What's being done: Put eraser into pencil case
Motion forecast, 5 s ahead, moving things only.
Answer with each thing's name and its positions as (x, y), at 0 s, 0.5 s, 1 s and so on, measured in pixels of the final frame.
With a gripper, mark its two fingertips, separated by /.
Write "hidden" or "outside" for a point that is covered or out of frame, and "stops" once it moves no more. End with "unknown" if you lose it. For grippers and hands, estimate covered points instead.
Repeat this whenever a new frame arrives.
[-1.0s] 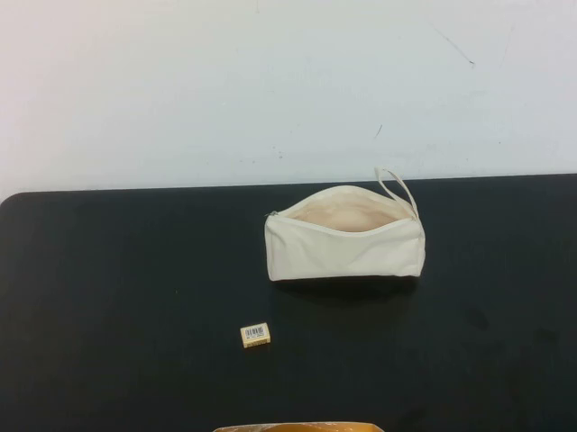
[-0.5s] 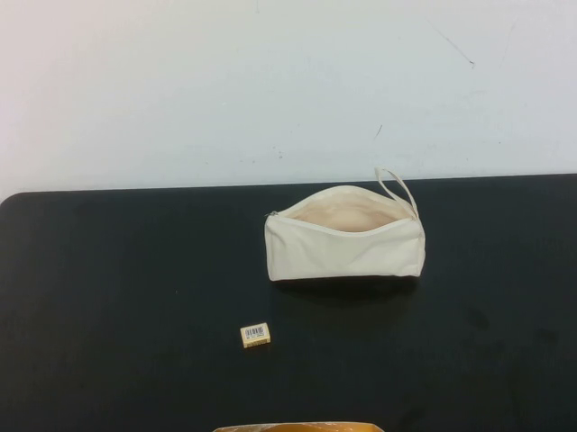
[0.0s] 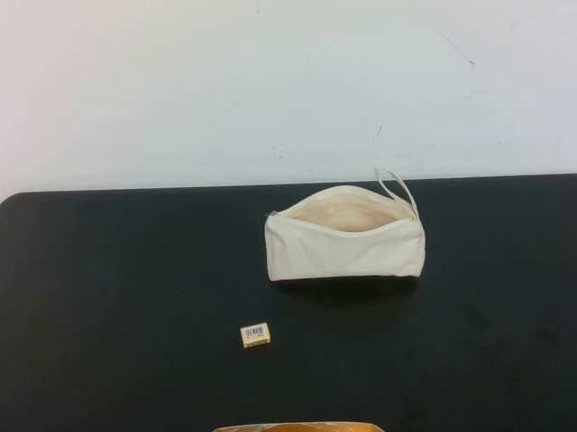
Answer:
robot's left gripper: outside outside outside (18, 410)/(18, 410) (54, 309)/(55, 309) (206, 312)/(207, 312) (223, 343)/(276, 356) (240, 344)/(278, 344) (242, 344)/(266, 348) (283, 191)/(308, 193) (309, 187)/(332, 189)

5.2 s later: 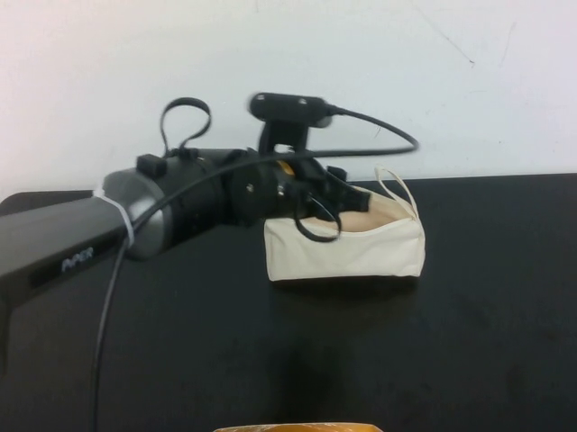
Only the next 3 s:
robot's left gripper: (327, 192)/(350, 196) (334, 199)/(377, 210) (293, 185)/(295, 186) (209, 295)/(209, 296) (129, 303)/(130, 304) (13, 414)/(14, 414) outside

